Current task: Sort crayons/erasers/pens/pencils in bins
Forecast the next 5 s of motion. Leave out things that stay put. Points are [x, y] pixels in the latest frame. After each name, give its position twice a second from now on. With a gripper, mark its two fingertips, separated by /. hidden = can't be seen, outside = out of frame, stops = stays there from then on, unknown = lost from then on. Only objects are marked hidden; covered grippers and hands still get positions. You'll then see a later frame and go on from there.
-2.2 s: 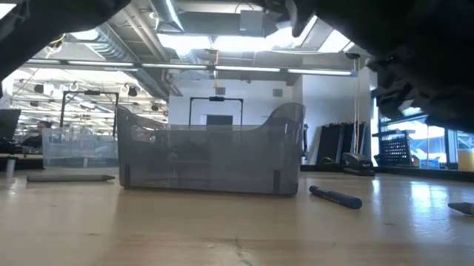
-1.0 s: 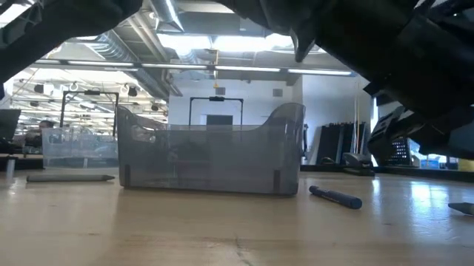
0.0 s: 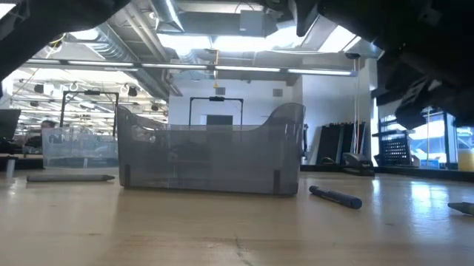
red pencil: hidden hidden hidden hidden hidden [446, 202] [449, 196] [438, 155] [426, 113] [385, 82] [323, 95]
dark blue pen: [336, 197] [336, 197] [336, 197] [336, 197] [330, 197] [319, 197] stops
gray crayon with white lettering: [473, 210] [473, 210] [468, 210] [443, 218] [425, 225] stops
robot's left gripper: outside outside outside outside outside outside outside outside outside [408, 68]/[408, 68] [337, 96]/[337, 96]
robot's right gripper: [386, 89]/[392, 93] [386, 89]/[392, 93] [387, 89]/[393, 94] [389, 91]/[395, 96] [390, 92]/[397, 96] [392, 94]/[399, 98] [394, 95]/[400, 99] [394, 95]/[400, 98] [398, 95]/[405, 98] [394, 92]/[403, 94] [394, 89]/[402, 92]

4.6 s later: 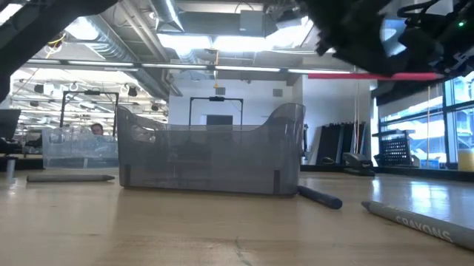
red pencil: [376, 76] [311, 100] [256, 123] hidden hidden hidden hidden hidden hidden hidden hidden
robot's left gripper: [388, 74]/[389, 74] [325, 100]/[325, 100] [265, 123]/[266, 123] [243, 147]/[243, 147] [257, 135]/[259, 135] [274, 108]/[276, 107] [276, 104]/[277, 104] [265, 97]/[267, 95] [226, 101]/[228, 99] [181, 143]/[184, 144] [173, 151]/[174, 151]
robot's right gripper: [394, 91]/[402, 94] [393, 89]/[401, 92] [393, 90]/[402, 93] [389, 91]/[398, 94] [386, 89]/[396, 92] [382, 87]/[390, 89] [348, 74]/[354, 74] [311, 73]/[312, 76] [292, 83]/[291, 86] [280, 67]/[278, 72] [274, 55]/[273, 60]

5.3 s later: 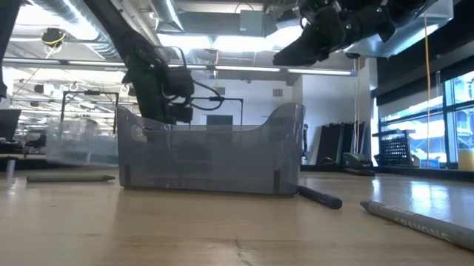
black crayon: hidden hidden hidden hidden hidden hidden hidden hidden [217, 115] [222, 117] [219, 174]
clear plastic bin: [100, 146] [110, 143] [113, 149] stops
robot's left gripper: [169, 166]/[170, 166] [168, 171]/[168, 172] [167, 171]/[167, 172] [188, 156]/[187, 157] [179, 164]/[178, 165] [171, 171]/[170, 172] [167, 173]/[166, 173] [185, 158]/[185, 158] [224, 108]/[224, 108] [224, 117]/[223, 117] [216, 172]/[215, 172]
robot's right gripper: [274, 58]/[273, 63] [280, 69]/[278, 73] [281, 74]/[280, 77] [282, 80]/[282, 82] [283, 82]/[283, 84] [283, 82]/[283, 84] [283, 82]/[283, 84] [283, 82]/[283, 84] [297, 95]/[298, 93] [298, 87]/[300, 87] [299, 83]/[301, 85]

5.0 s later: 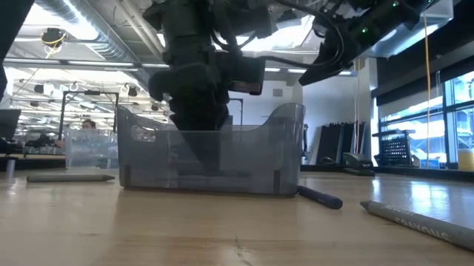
gray crayon: [70, 178] [70, 178] [70, 178] [70, 178] [70, 178] [68, 178] [79, 141] [143, 74] [194, 116] [221, 163] [221, 175]
robot's left gripper: [216, 172]/[215, 172] [218, 123]/[218, 122] [161, 63]/[157, 62] [95, 99]/[91, 100] [53, 179]/[49, 181] [51, 183]/[49, 183] [53, 151]/[52, 151] [124, 84]/[123, 83] [219, 92]/[219, 91] [212, 166]/[211, 167] [208, 133]/[207, 133]
robot's right gripper: [299, 83]/[301, 85] [310, 71]/[312, 73] [318, 64]/[319, 67] [323, 48]/[324, 52] [322, 42]/[322, 46] [321, 41]/[322, 46] [322, 43]/[323, 47] [323, 44]/[324, 48] [323, 44]/[323, 48] [324, 45]/[324, 49] [326, 47]/[326, 52]

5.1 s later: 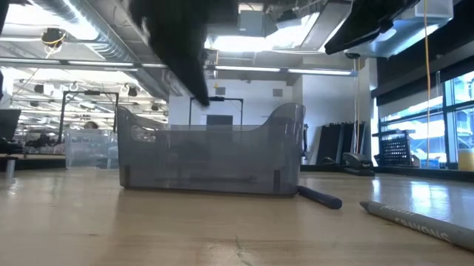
gray crayon: hidden hidden hidden hidden hidden hidden [110, 77] [214, 104] [211, 160] [213, 173] [213, 175]
robot's left gripper: [207, 110]/[206, 109] [15, 51]/outside outside outside outside outside [140, 58]/[139, 57] [219, 111]/[219, 111] [216, 158]/[215, 159] [268, 88]/[270, 85] [408, 6]/outside
robot's right gripper: [326, 48]/[326, 52] [326, 47]/[326, 52] [322, 33]/[322, 38] [324, 34]/[324, 40] [333, 32]/[331, 39] [354, 40]/[352, 49] [360, 37]/[358, 47] [362, 42]/[360, 51] [361, 44]/[359, 52] [347, 30]/[349, 35] [358, 13]/[357, 20]

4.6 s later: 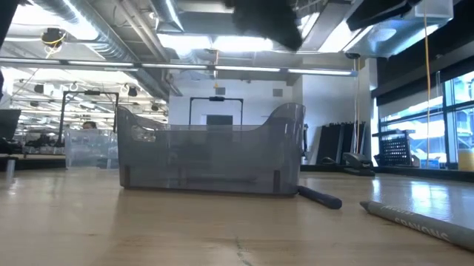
gray crayon with white lettering: [425, 225] [425, 225] [427, 223] [424, 222] [417, 216] [411, 196] [410, 107] [330, 72] [236, 119] [215, 147] [212, 170]
robot's left gripper: [294, 54]/[298, 48] [442, 43]/[443, 34] [461, 208]/[451, 216] [442, 202]/[433, 210] [411, 196]/[403, 202] [404, 219]/[403, 220] [416, 127]/[416, 128] [289, 64]/[289, 64] [227, 95]/[227, 95] [201, 167]/[200, 169] [209, 145]/[208, 149]
robot's right gripper: [348, 25]/[350, 29] [359, 13]/[357, 20] [362, 16]/[360, 23] [362, 16]/[360, 23] [364, 16]/[361, 24] [364, 16]/[361, 24] [371, 26]/[368, 33] [377, 29]/[375, 36] [386, 24]/[381, 32] stops

